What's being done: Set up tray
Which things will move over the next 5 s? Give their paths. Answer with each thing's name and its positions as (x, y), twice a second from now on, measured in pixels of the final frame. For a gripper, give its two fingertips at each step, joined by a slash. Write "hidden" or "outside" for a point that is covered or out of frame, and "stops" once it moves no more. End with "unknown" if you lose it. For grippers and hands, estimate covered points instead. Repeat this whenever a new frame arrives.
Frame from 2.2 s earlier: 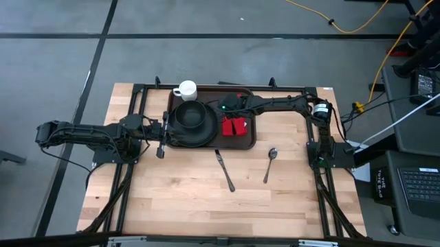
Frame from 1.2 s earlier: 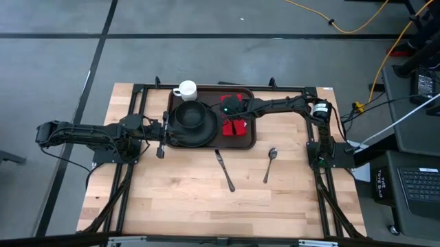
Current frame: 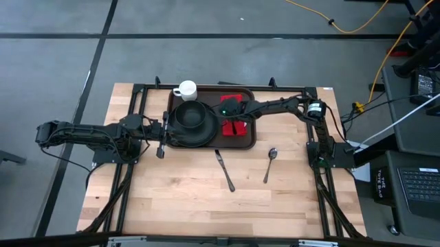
robot's right gripper: (229, 114)/(232, 113) (231, 113)/(234, 112) (231, 112)/(234, 111) (232, 111)/(233, 111) (232, 110)/(233, 110) (234, 109)/(234, 109) (234, 109)/(234, 109) (234, 110)/(235, 110) (233, 110)/(235, 109) (230, 103)/(232, 103) (235, 107)/(235, 107)

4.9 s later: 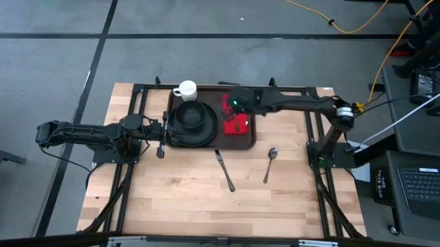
robot's left gripper: (186, 135)/(186, 137) (186, 135)/(186, 137) (186, 134)/(186, 136) (180, 132)/(179, 134) (176, 133)/(176, 135) stops
robot's right gripper: (233, 104)/(233, 103) (239, 127)/(239, 127) (243, 147)/(244, 147) (248, 157)/(248, 157) (263, 166)/(263, 166) (270, 164)/(271, 163) (272, 160)/(273, 160) stops

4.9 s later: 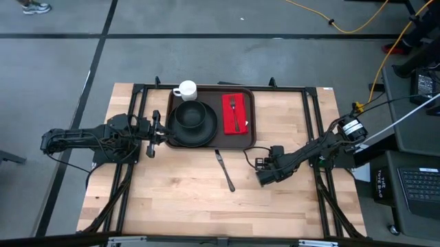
metal spoon: hidden hidden hidden hidden hidden hidden hidden hidden (259, 160) (253, 155) (242, 145)
robot's right gripper: (268, 162)/(274, 162) (269, 161)/(274, 161) (270, 158)/(271, 158) (270, 159)/(271, 158) (268, 161)/(271, 160) (269, 161)/(272, 161) (270, 161)/(270, 161) (267, 159)/(268, 159) (261, 159)/(261, 159) (252, 151)/(253, 151) (236, 146)/(236, 146)

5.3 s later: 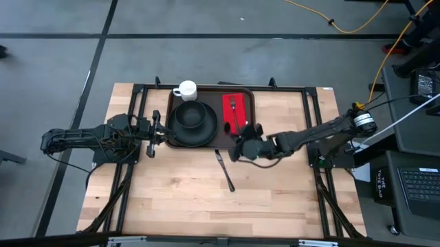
metal spoon: (235, 139) (226, 117) (228, 112) stops
robot's right gripper: (231, 137)/(231, 136) (223, 114)/(223, 114) (225, 109)/(226, 109) (227, 107)/(227, 107) (227, 108)/(227, 108) (227, 107)/(228, 107) (227, 107)/(228, 107) (227, 107)/(228, 107) (227, 108)/(229, 107) (225, 107)/(227, 107) (220, 121)/(221, 120)

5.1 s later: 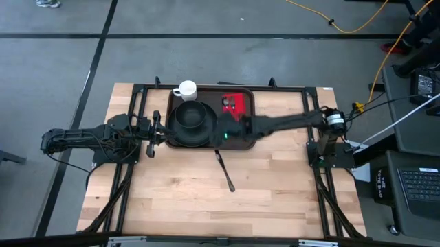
metal knife: (225, 170) (225, 170) (225, 170) (225, 170) (225, 170) (225, 170) (224, 170) (220, 174) stops
robot's left gripper: (176, 133)/(176, 136) (176, 133)/(176, 136) (182, 146)/(182, 146) (194, 145)/(194, 146) (196, 144)/(196, 144) (196, 143)/(196, 143) (196, 143)/(196, 143) (196, 143)/(196, 143) (196, 143)/(196, 143) (199, 147)/(199, 149) (204, 159)/(202, 168)
robot's right gripper: (218, 128)/(220, 126) (219, 168)/(220, 166) (228, 183)/(228, 183) (234, 184)/(234, 184) (232, 191)/(232, 191) (231, 192)/(231, 192) (233, 190)/(233, 190) (238, 194)/(238, 194) stops

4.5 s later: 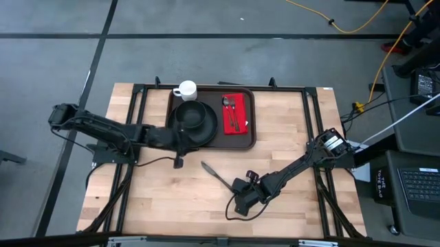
robot's left gripper: (199, 147)/(199, 149) (204, 159)/(202, 168) (211, 164)/(207, 172) (209, 164)/(206, 172) (210, 162)/(206, 170) (210, 162)/(206, 170) (208, 163)/(205, 171) (206, 165)/(204, 170) stops
robot's right gripper: (240, 193)/(240, 193) (239, 192)/(239, 192) (239, 191)/(239, 191) (239, 191)/(239, 191) (239, 191)/(239, 191) (239, 191)/(239, 191) (239, 190)/(239, 190) (239, 190)/(239, 190) (239, 190)/(239, 190) (233, 190)/(233, 189) (232, 188)/(233, 186)

